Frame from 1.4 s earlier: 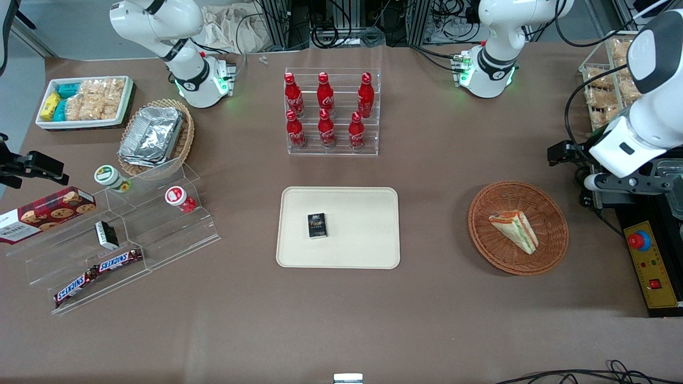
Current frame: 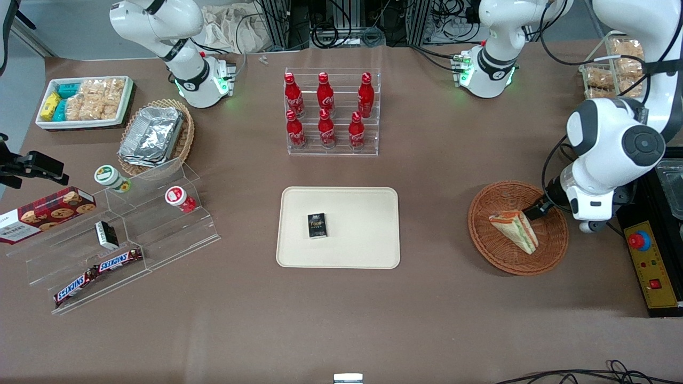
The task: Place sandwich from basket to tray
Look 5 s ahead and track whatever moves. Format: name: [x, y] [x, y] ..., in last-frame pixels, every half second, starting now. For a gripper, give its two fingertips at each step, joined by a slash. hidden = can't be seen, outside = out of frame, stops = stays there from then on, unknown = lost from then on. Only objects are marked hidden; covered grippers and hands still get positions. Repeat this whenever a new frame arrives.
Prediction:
wrapped triangular sandwich: [516, 229] [516, 229] [516, 229] [516, 229] [516, 229] [516, 229] [516, 231] [520, 233] [457, 225] [418, 224] [386, 225]
gripper: [532, 217]/[551, 196] [524, 221]/[542, 200] [520, 221]/[538, 200] [525, 226]/[543, 205] [520, 228]/[538, 206] [512, 230]/[529, 209] [515, 231]/[522, 221] [518, 228]/[522, 224] [454, 215]/[459, 213] [396, 212]/[401, 212] [385, 218]/[390, 217]

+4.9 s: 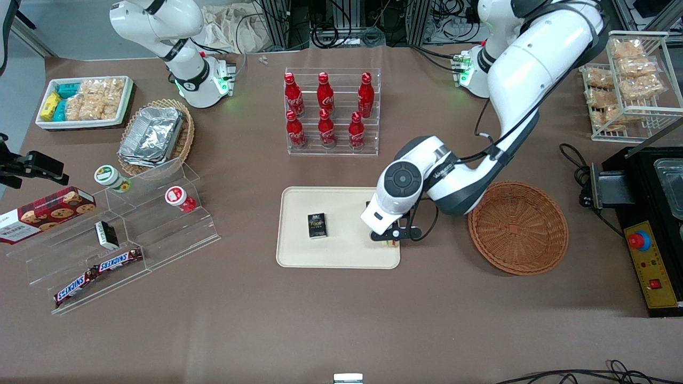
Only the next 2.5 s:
gripper: [386, 215]/[391, 214] [376, 219]/[392, 217] [401, 227]/[432, 219] [483, 215]/[521, 209] [546, 182]/[588, 183] [544, 189]/[586, 191]

